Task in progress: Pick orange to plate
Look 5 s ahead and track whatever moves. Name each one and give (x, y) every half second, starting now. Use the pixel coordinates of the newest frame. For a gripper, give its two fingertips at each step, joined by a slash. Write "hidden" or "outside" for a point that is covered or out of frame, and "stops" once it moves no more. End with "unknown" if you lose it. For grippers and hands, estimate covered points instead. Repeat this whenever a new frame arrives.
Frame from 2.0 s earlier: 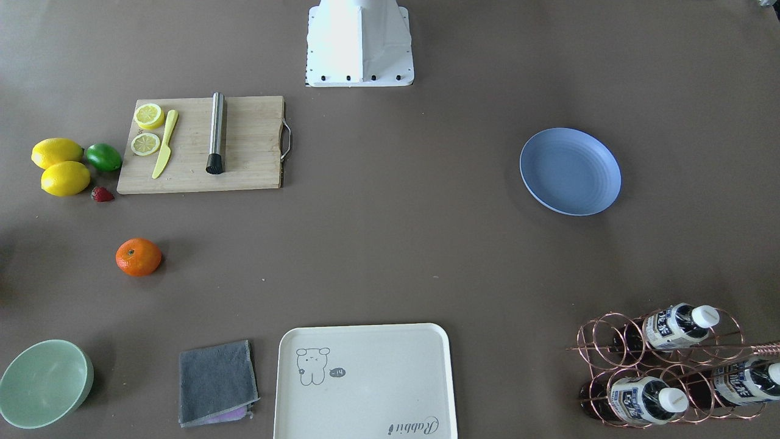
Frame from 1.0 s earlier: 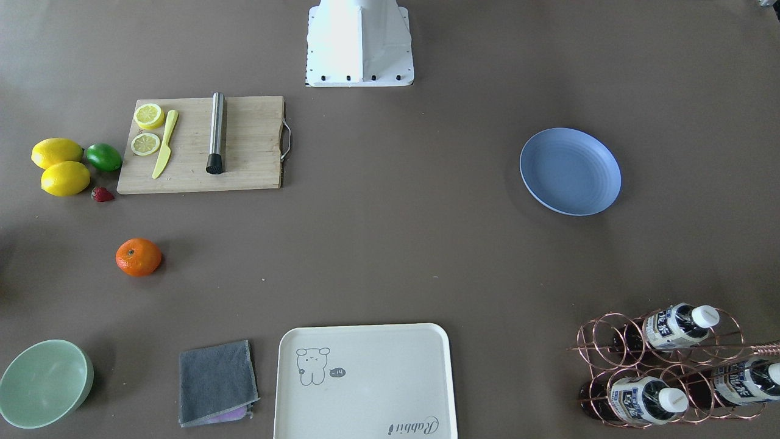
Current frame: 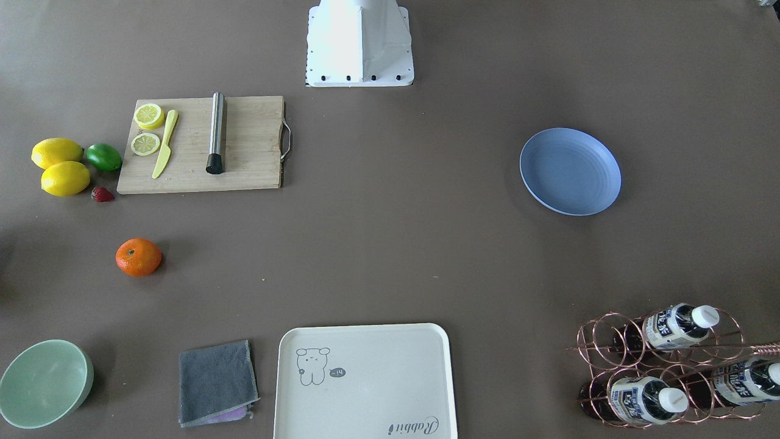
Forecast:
blue plate: (570, 172) (570, 172) (570, 172) (570, 172) (570, 172) (570, 171) (567, 167) (565, 164) (551, 165) (488, 188) (423, 207)
robot's left gripper: outside outside outside outside/(750, 173) (697, 214)/(658, 202) (644, 187)/(610, 177) (616, 174)/(589, 164) (605, 169)/(601, 168) (608, 174)/(606, 173) (540, 202)/(538, 202) (445, 209)/(443, 208)
robot's right gripper: outside outside outside outside outside (16, 199)/outside stops

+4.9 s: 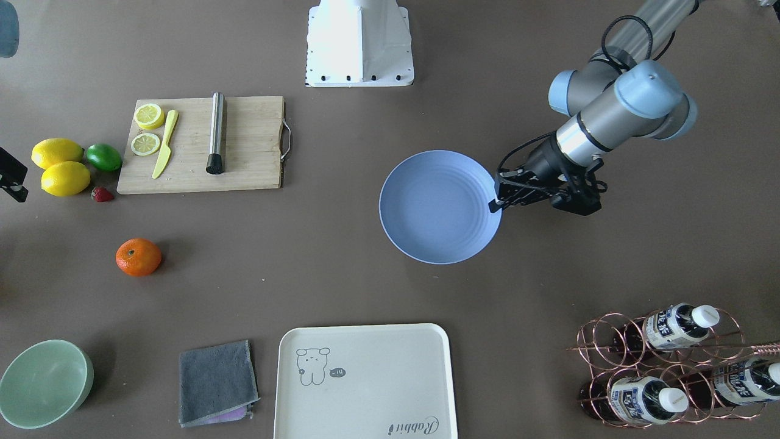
blue plate: (440, 206) (367, 208) (358, 210) stops
orange: (139, 257) (139, 257) (139, 257) (139, 257) (139, 257) (139, 257) (139, 257) (139, 257) (145, 255) (192, 245) (263, 230)
robot's left gripper: (461, 210)/(459, 209) (412, 207)/(410, 207) (419, 211)/(410, 209) (535, 216)/(494, 209) (702, 209)/(651, 198) (768, 181)/(726, 168) (774, 178)/(732, 164) stops
robot's right gripper: (22, 198)/outside (22, 198)/outside (23, 199)/outside (24, 200)/outside (33, 208)/outside (97, 244)/(44, 246) (146, 261)/(98, 263) (158, 262)/(112, 263) (163, 262)/(124, 263) (213, 253)/(177, 251) (321, 235)/(286, 227)

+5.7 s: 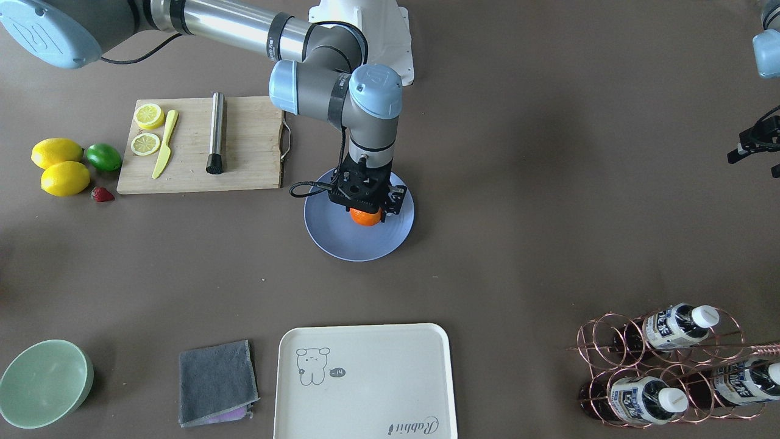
robot's left gripper: (773, 173)/(732, 160) (773, 174)/(732, 160) (773, 173)/(732, 160) outside/(739, 159) outside/(741, 157) outside/(743, 157) outside/(751, 158) outside/(754, 158) outside/(762, 160) stops
robot's right gripper: (380, 219)/(349, 210) (378, 224)/(345, 215) (355, 230)/(311, 221) (217, 258)/(164, 257) outside outside outside outside outside outside outside

